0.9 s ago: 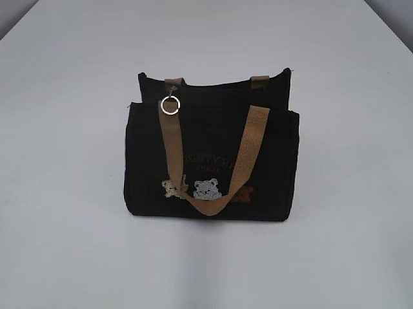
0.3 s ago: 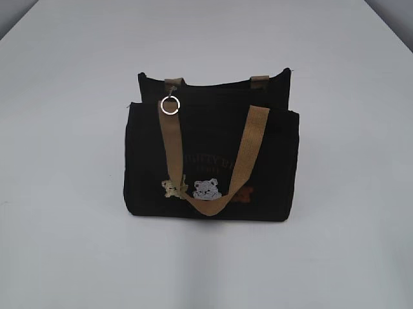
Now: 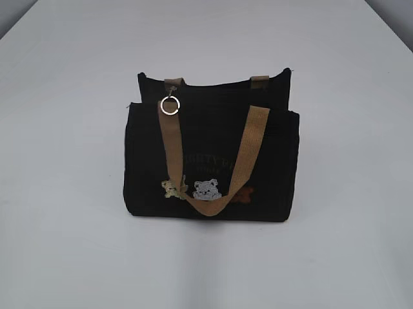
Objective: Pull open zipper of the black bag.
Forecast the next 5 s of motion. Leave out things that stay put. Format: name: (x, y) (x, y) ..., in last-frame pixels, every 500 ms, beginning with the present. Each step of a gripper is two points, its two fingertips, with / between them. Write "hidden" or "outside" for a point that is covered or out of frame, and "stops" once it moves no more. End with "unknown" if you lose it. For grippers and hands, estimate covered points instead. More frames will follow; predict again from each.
metal ring zipper pull: (170, 102) (170, 102) (170, 102) (171, 102) (171, 102) (171, 102) (171, 102) (171, 102) (170, 102) (169, 101) (219, 103)
left gripper: outside (65, 112)/(42, 94) (130, 139)/(119, 120) (153, 146)/(142, 135) stops
right gripper: outside outside outside outside (334, 80)/(355, 68) (247, 84)/(257, 73) (161, 88)/(160, 79) (162, 92)/(163, 84) (164, 95)/(166, 87) (168, 96)/(168, 89) (218, 96)/(219, 88)

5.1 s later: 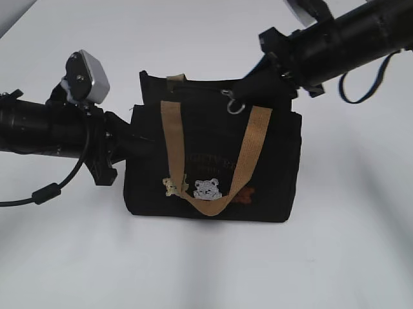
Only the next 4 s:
metal ring zipper pull: (234, 103) (279, 106) (284, 109) (279, 107) (274, 105) stops
left gripper: (154, 146)/(144, 135) (155, 147)/(144, 136) (137, 147)/(125, 136) (83, 150)/(67, 137) (33, 152)/(13, 139) outside outside outside outside
right gripper: (233, 95)/(234, 88) (280, 105)/(278, 97) (289, 108)/(286, 101) outside outside outside outside outside outside

